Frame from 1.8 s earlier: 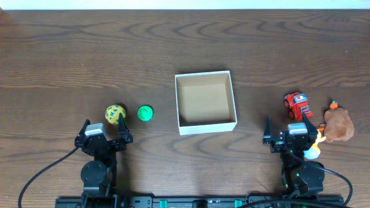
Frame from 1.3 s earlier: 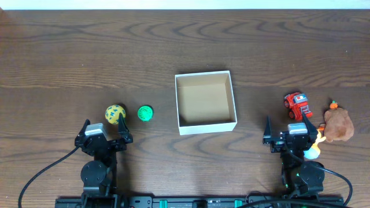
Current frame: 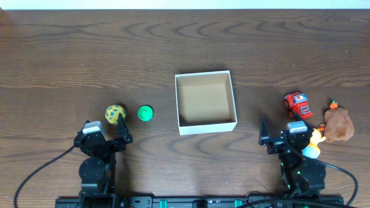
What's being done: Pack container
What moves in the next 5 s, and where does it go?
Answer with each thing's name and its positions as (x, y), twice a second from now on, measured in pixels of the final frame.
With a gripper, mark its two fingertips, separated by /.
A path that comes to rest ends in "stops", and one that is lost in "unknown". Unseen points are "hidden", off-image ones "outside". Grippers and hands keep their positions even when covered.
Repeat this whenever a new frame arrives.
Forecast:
red toy truck: (298, 106) (298, 106) (298, 106) (298, 106) (297, 106) (297, 105) (273, 83) (240, 72) (213, 100) (221, 94) (221, 94)
robot's left gripper: (89, 121)/(119, 115) (79, 103)/(113, 96) stops
robot's right gripper: (262, 118)/(294, 113) (291, 88)/(326, 90) (297, 82)/(328, 81) (287, 101)/(313, 97) (290, 102)/(306, 100) (293, 100)/(304, 99) (286, 78)/(298, 77) (212, 70)/(224, 67) (209, 95)/(220, 93) (214, 87)/(234, 85) (221, 69)/(247, 67)

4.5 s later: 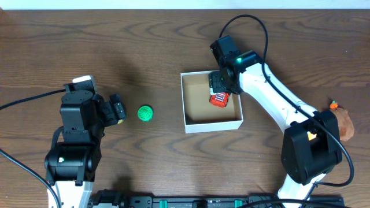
brown plush capybara: (338, 123) (338, 123) (338, 123) (338, 124) (337, 124) (313, 83) (246, 71) (206, 82) (201, 92) stops
robot's right gripper: (214, 87)/(234, 85) (221, 69)/(247, 67) (327, 84)/(361, 97) (334, 117)/(364, 133) (341, 126)/(342, 126) (325, 93)/(325, 93) (235, 72)/(235, 72) (206, 91)/(206, 91) (200, 94)/(206, 95) (196, 80)/(222, 84) (310, 81)/(336, 105)

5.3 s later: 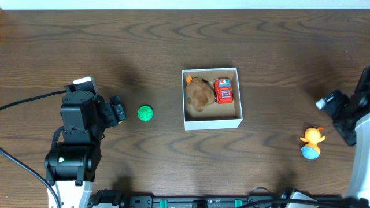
yellow and blue toy duck: (312, 143) (312, 143) (300, 120) (265, 80) (219, 100) (216, 108) (206, 114) stops
robot's left gripper: (82, 104)/(115, 97) (82, 104)/(115, 97) (82, 104)/(115, 97) (82, 104)/(115, 97) (82, 105)/(115, 98) (82, 105)/(115, 98) (82, 105)/(115, 98) (83, 107)/(116, 100) (94, 119)/(119, 108) (105, 118)/(127, 109) (112, 116)/(121, 112)
robot's right gripper: (324, 108)/(346, 134) (306, 128)/(318, 141) (308, 122)/(308, 122) (249, 77)/(249, 77) (216, 97)/(216, 97) (210, 105)/(223, 102) (221, 78)/(240, 75) (289, 81)/(318, 95) (284, 94)/(311, 108) stops

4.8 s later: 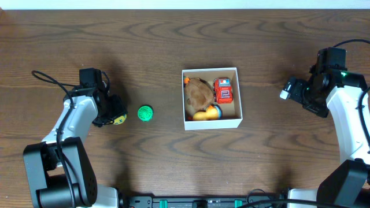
yellow ball with blue marks: (117, 115) (121, 109) (181, 92) hidden (193, 109) stops
round green toy: (145, 113) (145, 113) hidden hidden (145, 113) (145, 113) (145, 113) (145, 113) (145, 113) (146, 114) (162, 88)
robot's left gripper: (109, 117)/(123, 110) (117, 106)/(125, 103) (177, 90)/(186, 93) (196, 104)/(207, 110) (180, 93)/(205, 104) (116, 95)/(146, 90) (130, 113)/(156, 108) (134, 115)/(157, 109) (138, 116)/(154, 113) (140, 116)/(153, 113) (159, 87)/(173, 87)

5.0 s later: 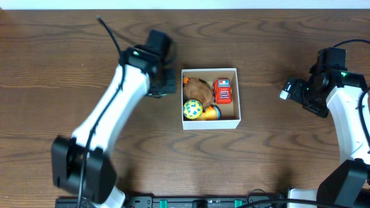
round green toy: (162, 88) hidden hidden (228, 116) stops
robot's left gripper: (159, 87)/(173, 87) (210, 106)/(224, 113) (193, 95)/(217, 107) (195, 101)/(196, 102) (190, 115)/(190, 115) (184, 91)/(203, 100) (118, 67)/(149, 64) (100, 73)/(131, 68) (92, 120)/(125, 116) (95, 134)/(127, 130) (95, 135)/(127, 132)
robot's right gripper: (283, 94)/(310, 107) (283, 94)/(310, 107) (283, 95)/(310, 108) (283, 95)/(310, 108) (283, 95)/(310, 108) (283, 95)/(310, 107) (256, 62)/(286, 63) (262, 55)/(295, 55) (280, 106)/(313, 112) (275, 128)/(306, 134) (274, 135)/(305, 140)

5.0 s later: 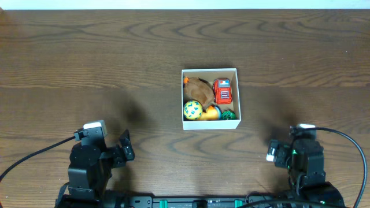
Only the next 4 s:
robot's left gripper: (95, 135)/(127, 132) (95, 135)/(127, 132) (95, 135)/(127, 132) (95, 135)/(127, 132) (92, 140)/(124, 136) (97, 127)/(127, 123) (94, 118)/(126, 116) stops
robot's right gripper: (274, 135)/(305, 140) (272, 113)/(305, 113) (269, 116)/(301, 115) stops

